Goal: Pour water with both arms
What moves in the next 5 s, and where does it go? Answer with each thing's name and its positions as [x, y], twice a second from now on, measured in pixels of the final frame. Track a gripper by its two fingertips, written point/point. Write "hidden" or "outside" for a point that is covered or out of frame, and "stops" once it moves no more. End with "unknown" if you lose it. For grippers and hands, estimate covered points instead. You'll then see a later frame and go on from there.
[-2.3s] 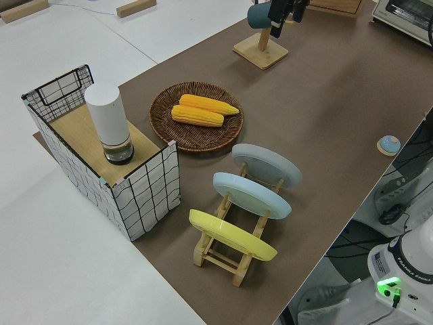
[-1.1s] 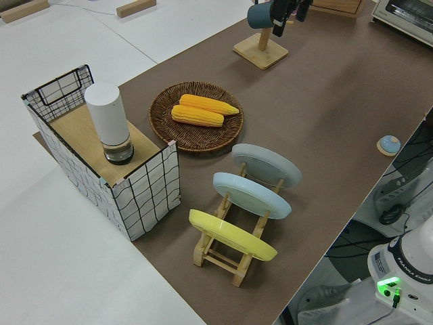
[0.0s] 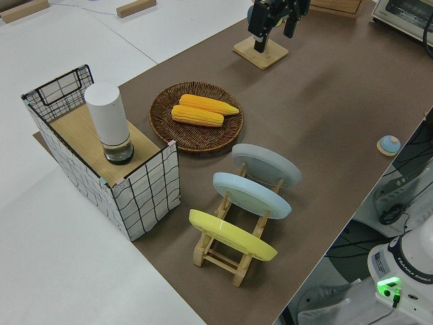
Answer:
clear water bottle with white sleeve: [110, 123] [110, 123] [110, 123] [110, 123] [110, 123] [110, 123] [110, 123] [109, 123] [108, 123] [108, 121] [109, 102]
robot's left gripper: [285, 38]/[258, 52] [245, 68]/[211, 83] [212, 98]/[173, 114] [185, 112]/[143, 131] [157, 105]/[114, 126] [138, 113]/[99, 138] [129, 112]/[94, 138] [125, 117]/[92, 144] [120, 122]/[97, 139] [119, 121]/[96, 137] [119, 98]/[95, 115]
robot's right gripper: outside outside outside/[303, 5] outside/[287, 7] outside/[284, 3] outside outside outside outside outside outside

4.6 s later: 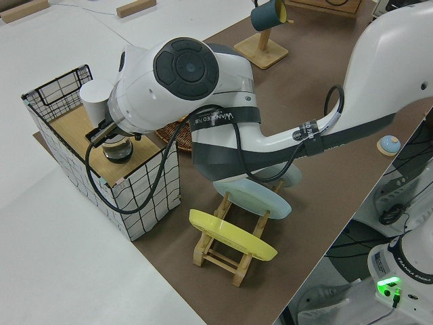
clear water bottle with white sleeve: [108, 121] [109, 97] [113, 74] [127, 59] [147, 48] [184, 46] [221, 43] [246, 45] [260, 52] [271, 58] [276, 61]
pink mug: hidden hidden hidden hidden [344, 7] [334, 30] [323, 53] [312, 70] [302, 82] [295, 90] [294, 90]
robot's left gripper: [119, 119]/[96, 136] [120, 93]/[96, 110] [132, 74]/[107, 92] [139, 60]/[113, 79] [162, 54]/[139, 71] [193, 50]/[176, 67] [228, 47]/[214, 62] [259, 49]/[247, 63] [273, 60]/[261, 73] stops
robot's right gripper: outside outside outside outside [352, 2]/[351, 3] [350, 28]/[349, 29] [333, 51]/[332, 52] [317, 68]/[315, 68] [305, 84]/[304, 85] [305, 86]/[300, 88] [313, 78]/[297, 83]

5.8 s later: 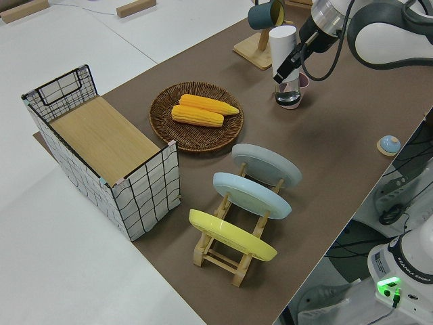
clear water bottle with white sleeve: [286, 66] [304, 63] [322, 60] [327, 65] [329, 70] [328, 72] [329, 75] [328, 78] [327, 80] [326, 81] [325, 83]
robot's left gripper: [289, 68]/[277, 80] [312, 68]/[299, 79] [329, 64]/[316, 74] [337, 67]/[324, 77] [333, 75]/[320, 84] [333, 76]/[321, 85] [334, 79]/[322, 88] [333, 81]/[321, 90] [334, 82]/[322, 91] [335, 86]/[323, 94] [332, 86]/[320, 94]
robot's right gripper: [338, 10]/[323, 13] outside outside outside outside outside outside stops

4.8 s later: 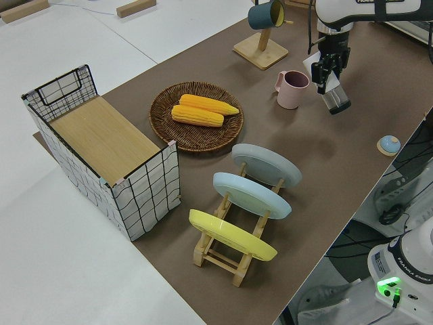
clear water bottle with white sleeve: [326, 82] [324, 84] [323, 85] [322, 84] [321, 83] [323, 82] [325, 81] [326, 79] [324, 77] [319, 81] [314, 85]
robot's left gripper: [333, 86]/[321, 94] [332, 87]/[320, 95] [330, 93]/[318, 101] [329, 89]/[317, 97] [328, 88]/[316, 95] [332, 85]/[320, 92] [334, 86]/[322, 93] [335, 83]/[322, 91] [332, 81]/[320, 89] [332, 90]/[321, 99] [321, 88]/[311, 98]

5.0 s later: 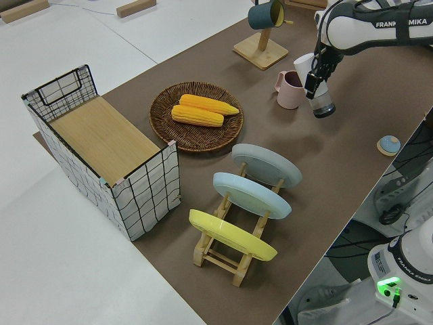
clear water bottle with white sleeve: [314, 85] [269, 63] [225, 42] [182, 30] [147, 59] [112, 88] [96, 105] [97, 114] stops
robot's left gripper: [321, 88]/[311, 98] [274, 64]/[264, 76] [231, 29]/[221, 43] [178, 31]/[164, 44] [127, 72]/[104, 87] [113, 94]/[87, 110] [108, 111]/[83, 126] [109, 113]/[84, 128] [110, 115]/[84, 130] [115, 111]/[79, 134] [123, 102]/[88, 126]

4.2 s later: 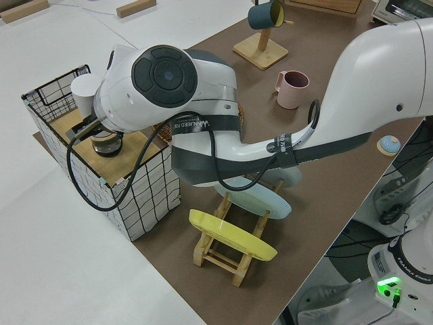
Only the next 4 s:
robot's left gripper: [114, 111]/[80, 132] [115, 107]/[80, 130] [126, 103]/[89, 127] [148, 107]/[112, 132] [182, 82]/[149, 108] [223, 42]/[197, 65] [253, 21]/[228, 40] [279, 11]/[256, 25] unknown

